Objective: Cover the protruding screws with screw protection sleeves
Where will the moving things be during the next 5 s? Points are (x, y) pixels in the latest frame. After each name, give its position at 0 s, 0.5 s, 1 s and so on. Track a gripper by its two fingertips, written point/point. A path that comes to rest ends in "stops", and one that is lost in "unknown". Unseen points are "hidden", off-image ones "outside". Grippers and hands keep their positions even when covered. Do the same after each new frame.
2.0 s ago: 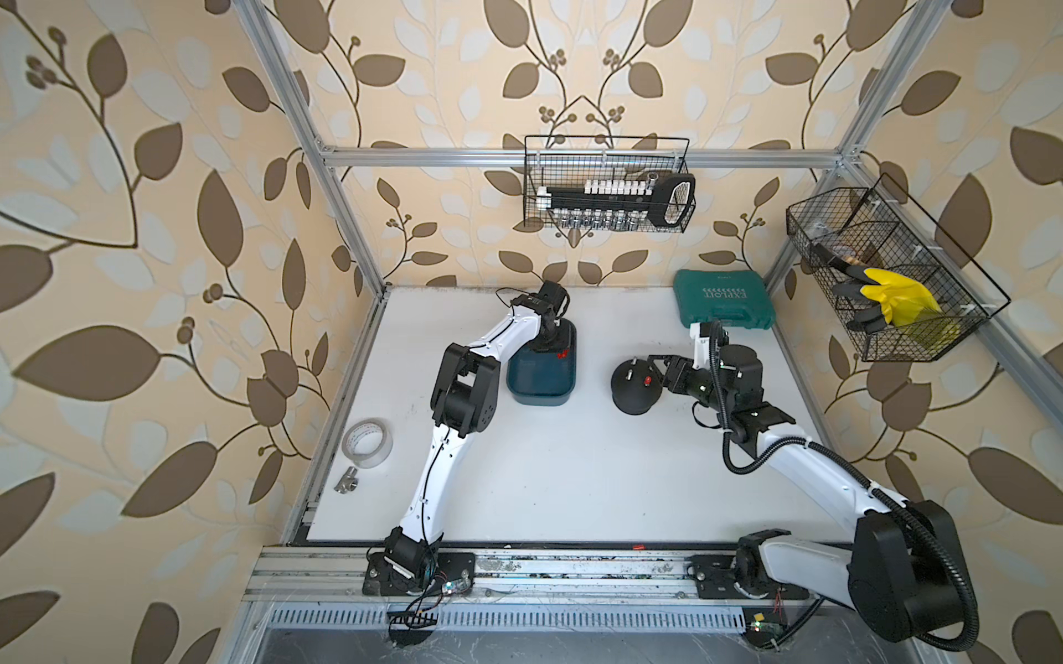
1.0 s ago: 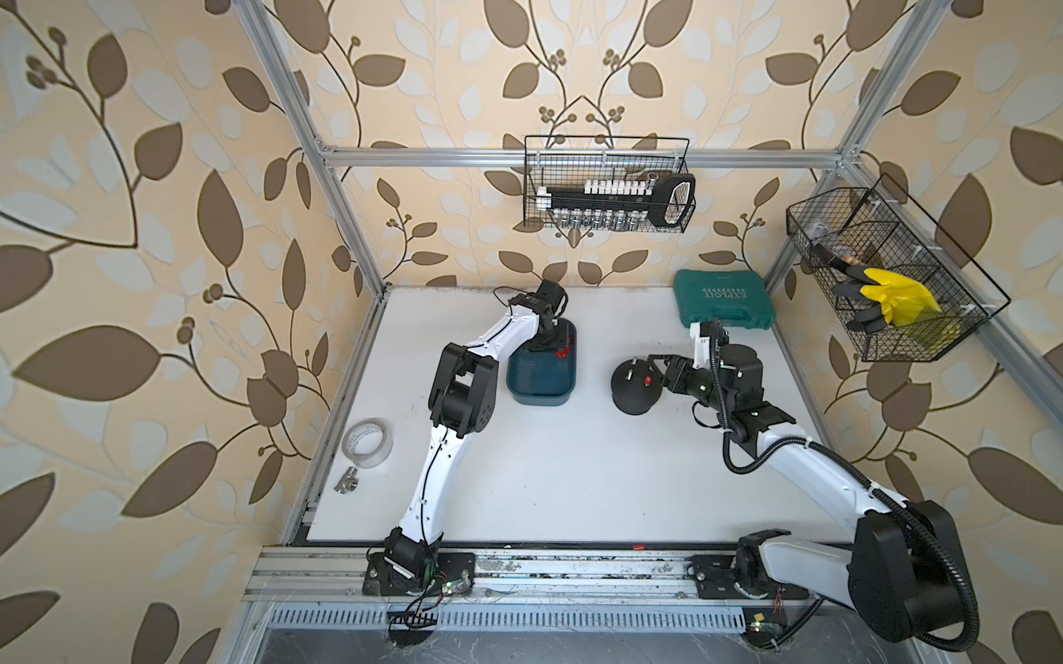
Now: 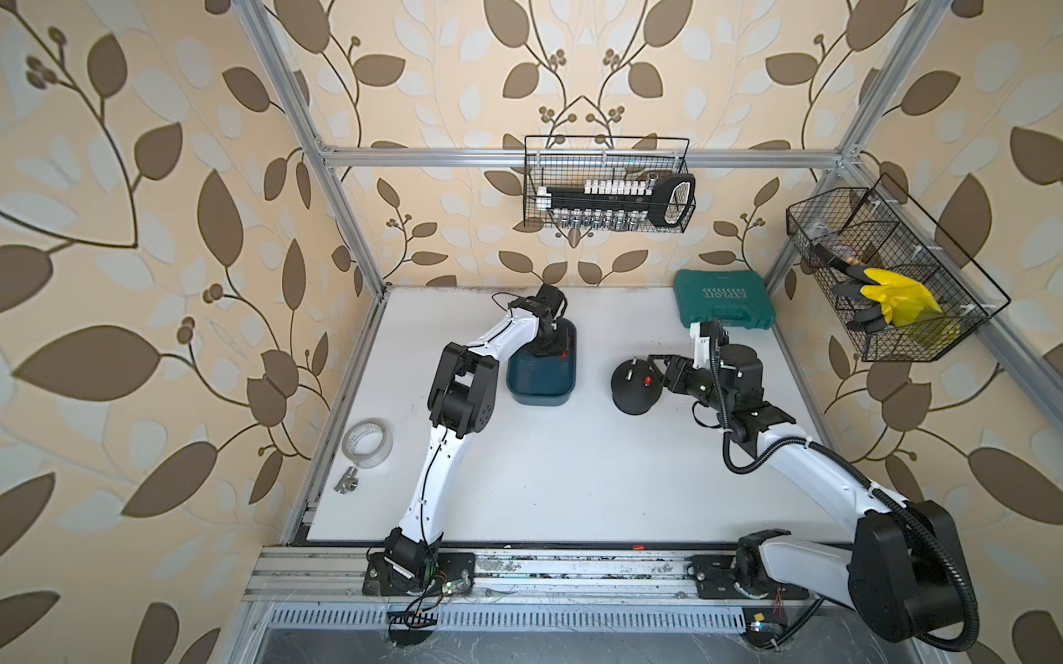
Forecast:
red screw sleeve: hidden hidden hidden hidden hidden (588, 327) (595, 332) (603, 339) (603, 346) stops
robot's left gripper: (554, 353)/(562, 352) (557, 351)/(560, 351) (557, 351)/(558, 351) (559, 344)/(560, 344) (571, 338)/(572, 338) (583, 326)/(583, 326) (590, 325)/(591, 326) (599, 336)/(599, 336) (601, 340)/(601, 340) stops
robot's right gripper: (649, 358)/(665, 361) (649, 358)/(665, 361) (649, 358)/(665, 361) (643, 358)/(658, 360) (609, 349)/(618, 347) (616, 340)/(620, 340) (615, 340)/(613, 337) (609, 333)/(608, 330) (607, 337)/(606, 334) stops

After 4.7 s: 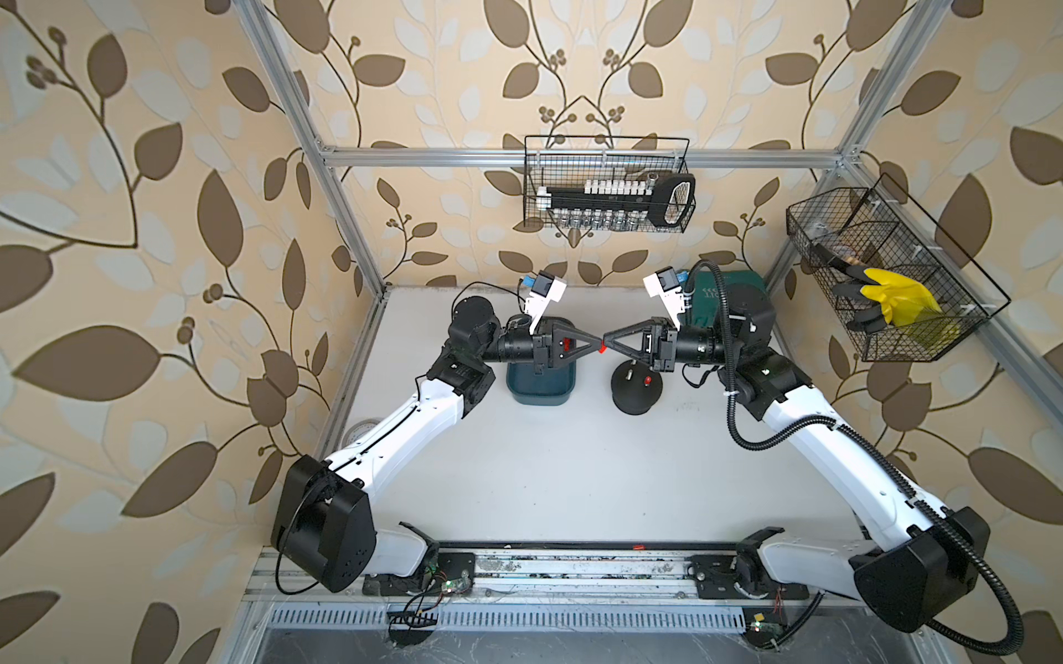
robot's left gripper: (600, 343)/(600, 343) (599, 350)/(605, 363) (591, 360)/(602, 378) (587, 361)/(600, 384) (587, 359)/(600, 379) (589, 358)/(599, 373) (592, 362)/(595, 367) stops
robot's right gripper: (605, 340)/(605, 339) (606, 339)/(606, 339) (588, 362)/(588, 361) stops

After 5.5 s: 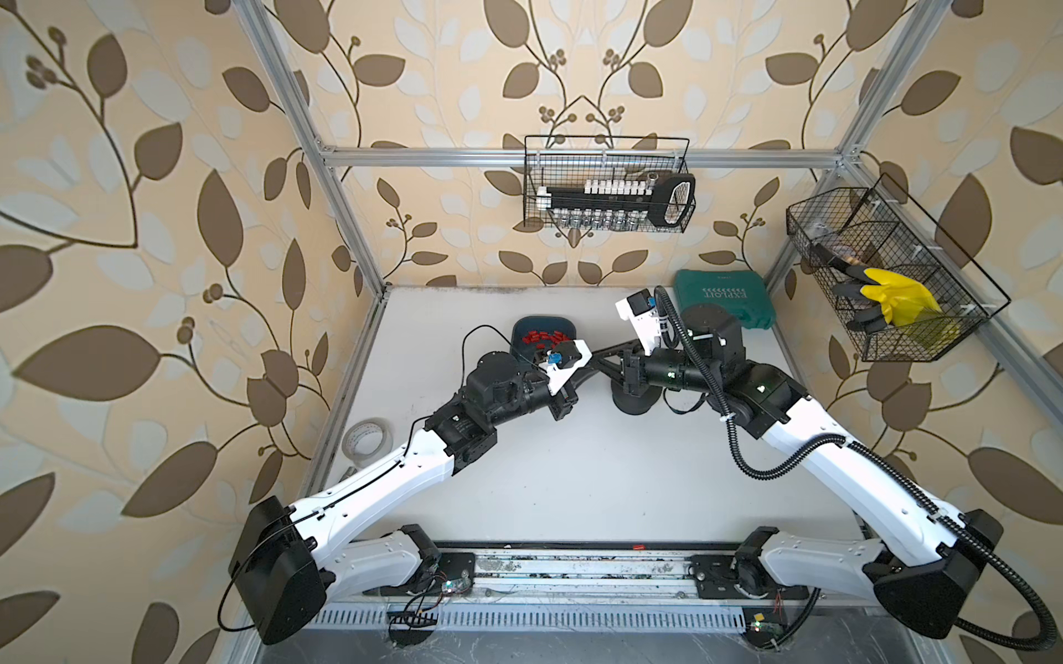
robot's left gripper: (599, 367)/(599, 368) (600, 368)/(600, 370) (600, 368)/(601, 369) (600, 368)/(601, 369) (600, 368)/(601, 370) (600, 369)/(600, 370) (599, 367)/(601, 371) (595, 357)/(606, 376) (581, 372)/(593, 392) (571, 379)/(584, 399) (565, 382)/(579, 403)
robot's right gripper: (589, 360)/(592, 358) (590, 358)/(591, 357) (592, 359)/(595, 357) (595, 359)/(599, 356) (594, 364)/(597, 361) (594, 363)/(596, 362) (595, 362)/(596, 361) (600, 358)/(601, 358) (621, 345)/(621, 345) (629, 336)/(629, 337) (638, 337)/(638, 338)

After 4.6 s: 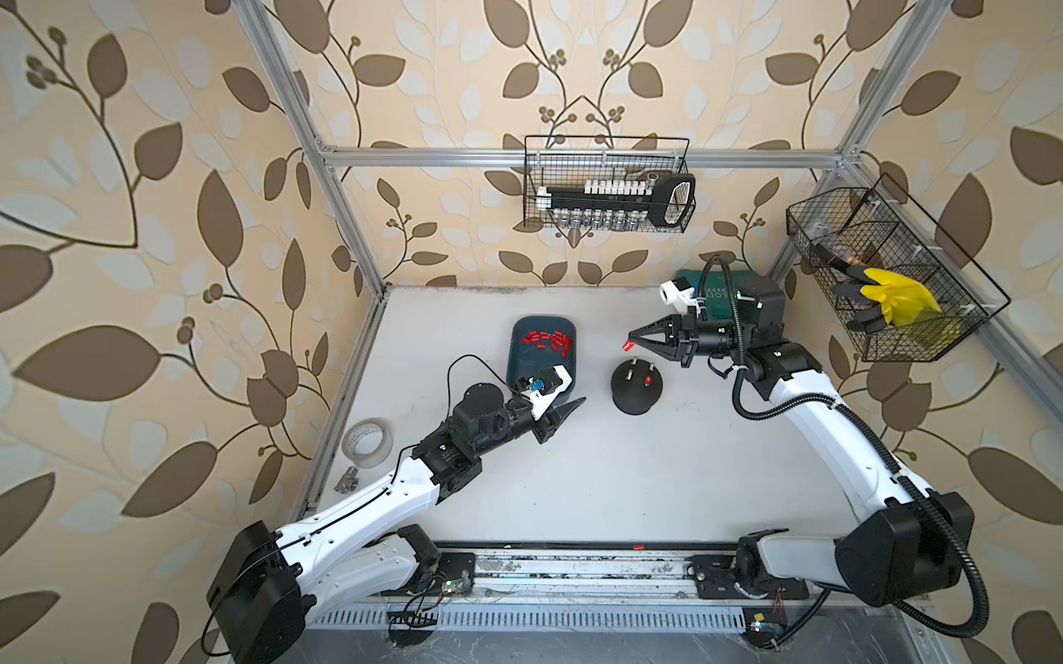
red screw sleeve: (628, 345) (637, 344) (628, 345) (634, 349) (654, 353) stops
robot's right gripper: (630, 336)/(630, 337) (641, 337)/(641, 338) (631, 339)/(631, 340) (634, 340)/(634, 341) (656, 344)/(657, 345) stops

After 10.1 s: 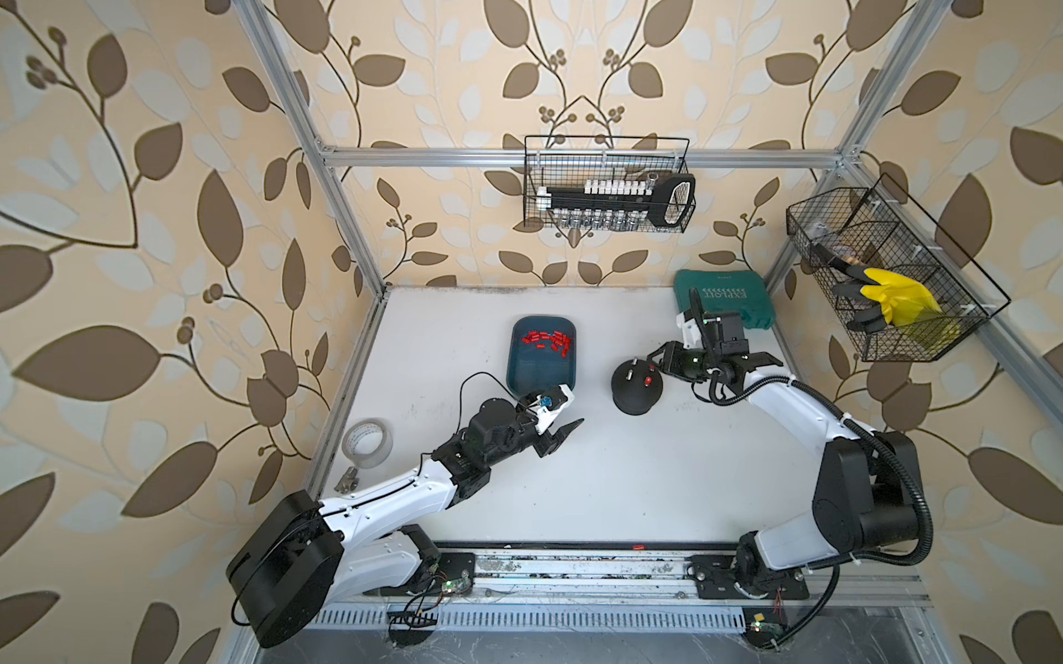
robot's left gripper: (565, 395)/(582, 420) (565, 395)/(582, 419) (566, 395)/(582, 419) (565, 395)/(581, 420) (556, 355)/(579, 373) (539, 320)/(552, 320) (546, 341)/(558, 341) (550, 346)/(559, 345) (553, 346)/(557, 345) stops
robot's right gripper: (649, 358)/(660, 362) (655, 348)/(667, 358) (652, 361)/(664, 371) (632, 357)/(644, 367) (634, 336)/(647, 346) (650, 367)/(666, 375) (653, 361)/(670, 367) (655, 359)/(672, 365) (656, 358)/(673, 364) (654, 359)/(671, 364) (638, 357)/(652, 360)

